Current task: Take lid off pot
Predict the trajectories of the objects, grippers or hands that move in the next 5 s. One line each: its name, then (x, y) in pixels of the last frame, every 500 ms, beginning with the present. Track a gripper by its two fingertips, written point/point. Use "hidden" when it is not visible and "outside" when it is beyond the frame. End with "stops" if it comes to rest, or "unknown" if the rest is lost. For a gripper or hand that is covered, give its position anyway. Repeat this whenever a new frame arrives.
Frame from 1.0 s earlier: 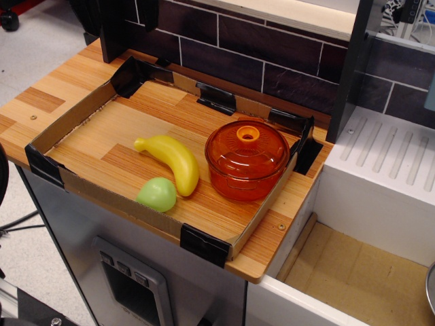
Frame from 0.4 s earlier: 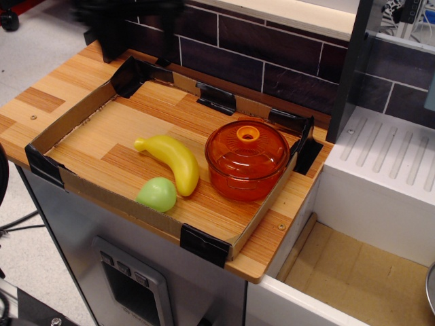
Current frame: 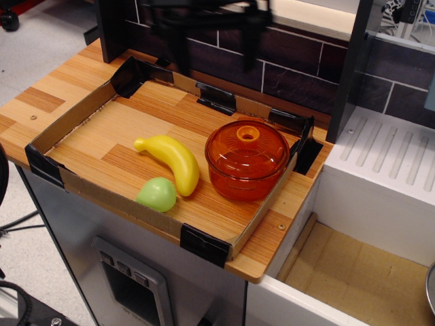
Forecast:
orange transparent lid: (247, 148) (247, 148) (247, 148) (247, 148) (247, 148) (246, 142) (251, 104) (208, 66) (167, 52) (165, 74) (163, 90)
black robot gripper: (185, 75)/(248, 72) (213, 99)/(275, 97) (213, 111)/(273, 111) (221, 134)/(278, 136) (228, 145)/(273, 148) (232, 139)/(261, 140) (234, 98)/(267, 97) (191, 59)/(222, 58) (151, 46)/(179, 45) (150, 68)/(177, 67) (145, 83)/(178, 83)

